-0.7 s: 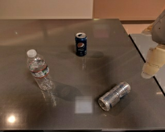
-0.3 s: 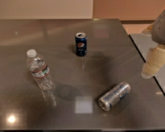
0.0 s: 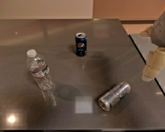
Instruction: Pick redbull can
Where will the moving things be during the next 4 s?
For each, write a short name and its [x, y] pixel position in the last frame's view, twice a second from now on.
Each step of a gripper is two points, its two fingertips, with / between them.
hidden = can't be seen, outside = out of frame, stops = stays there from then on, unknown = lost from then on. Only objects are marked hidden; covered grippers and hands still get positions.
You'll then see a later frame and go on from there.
silver and blue Red Bull can: [115, 96] [115, 96] [115, 96] [115, 96] [115, 96] [115, 94] [116, 91] [117, 85] [119, 70]
robot gripper: [139, 35]/[146, 80] [129, 45]/[143, 90] [120, 54]/[138, 100] [112, 63]/[134, 108] [108, 70]/[133, 114] [110, 75]/[128, 107] [112, 80]/[124, 100] [114, 78]/[122, 91] [118, 63]/[126, 76]

